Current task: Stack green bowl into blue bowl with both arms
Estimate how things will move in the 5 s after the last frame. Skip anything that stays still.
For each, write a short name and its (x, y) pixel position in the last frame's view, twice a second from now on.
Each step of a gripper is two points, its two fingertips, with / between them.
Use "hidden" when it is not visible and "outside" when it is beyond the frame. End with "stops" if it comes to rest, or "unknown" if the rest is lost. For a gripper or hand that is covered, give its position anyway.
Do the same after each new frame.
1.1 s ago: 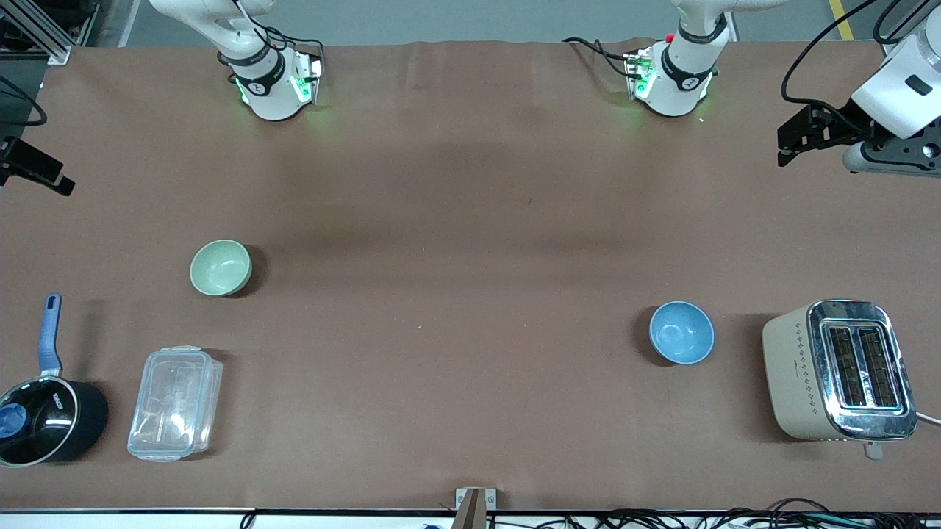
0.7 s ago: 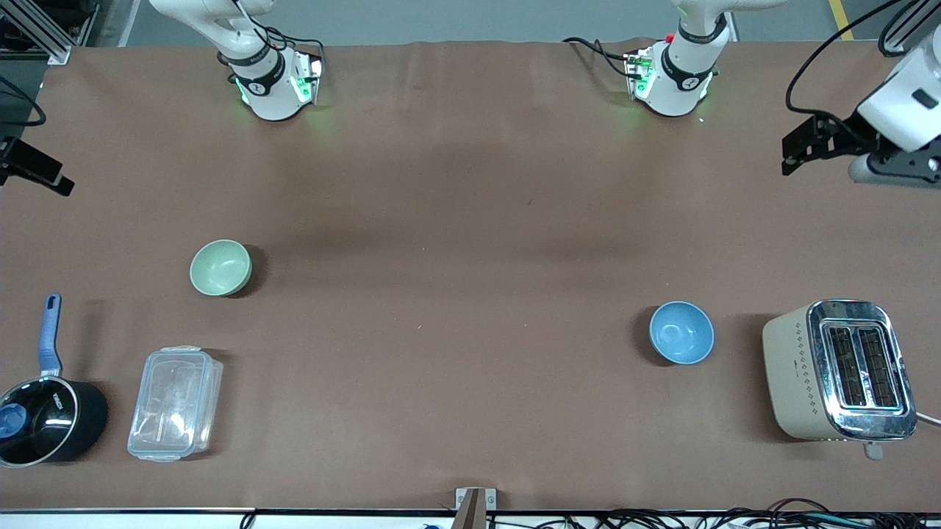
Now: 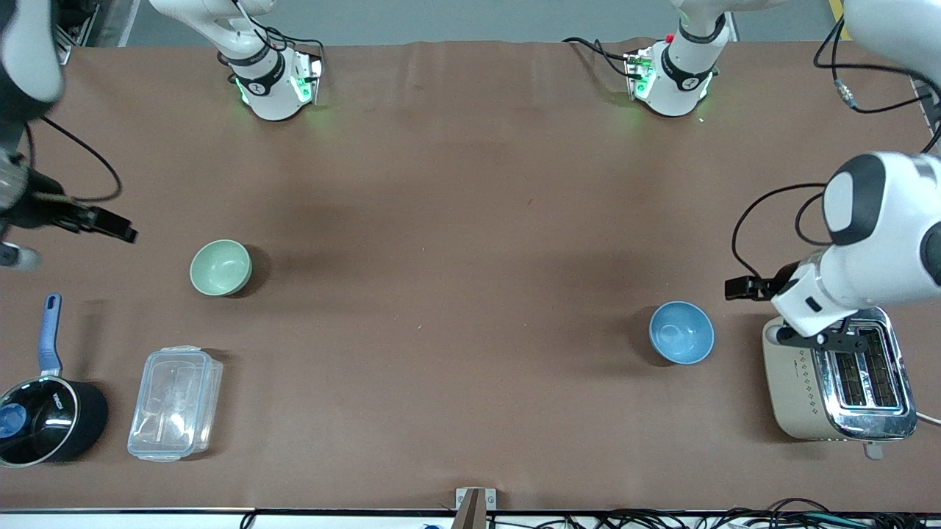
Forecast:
green bowl: (221, 267) (221, 267) (221, 267) (234, 274) (250, 282) (278, 288) (330, 289) (335, 287) (365, 275) (423, 258) (447, 256)
blue bowl: (681, 332) (681, 332) (681, 332) (640, 320) (591, 305) (533, 286) (464, 263) (451, 263) stops
robot's left gripper: (730, 296)/(779, 301) (704, 320)/(746, 323) (697, 327)/(724, 329) (706, 334)/(709, 334) (667, 330)/(669, 330) (560, 281)/(562, 281) (487, 259)/(489, 258) (469, 258)/(479, 257) (469, 281)/(509, 274) (608, 302)/(658, 294) (703, 257)/(761, 257)
robot's right gripper: (83, 229)/(133, 238) (150, 266)/(191, 271) (162, 272)/(199, 276) (190, 275)/(205, 276) (190, 272)/(192, 272) (259, 284)/(262, 285) (301, 285)/(303, 285) (306, 283)/(308, 284) (333, 272)/(336, 272) (394, 254)/(396, 254) (416, 250)/(418, 250)

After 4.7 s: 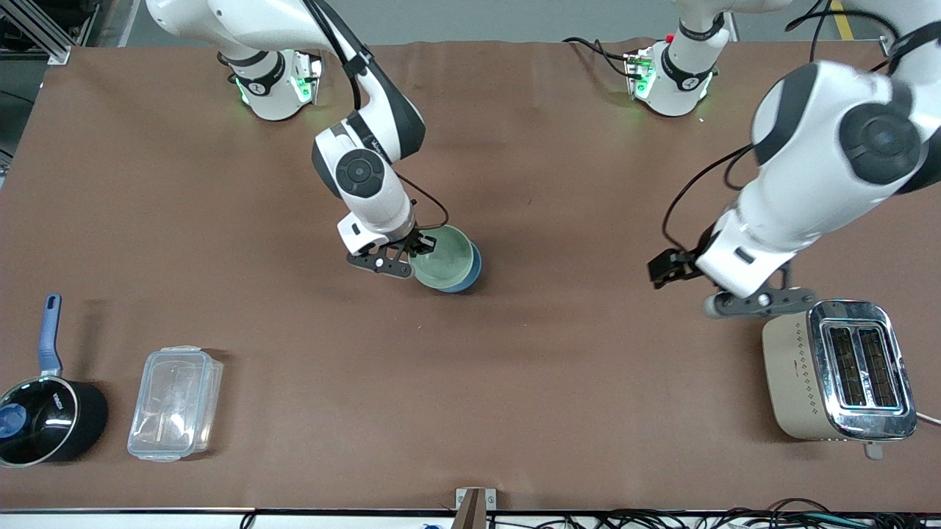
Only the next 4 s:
robot's left gripper: (657, 283)/(712, 281) (739, 219)/(801, 225) (774, 172)/(839, 179) (778, 159)/(844, 166) (776, 161)/(841, 167) (776, 166)/(841, 172) (773, 167)/(838, 174) (769, 173)/(834, 180) (781, 174)/(847, 180)
robot's right gripper: (411, 252)/(413, 252) (419, 248)/(422, 249) (421, 251)/(423, 252) (415, 252)/(428, 255) (363, 251)/(402, 265) (220, 233)/(265, 254) (66, 191)/(117, 214) outside/(51, 174) (0, 165)/(64, 179)

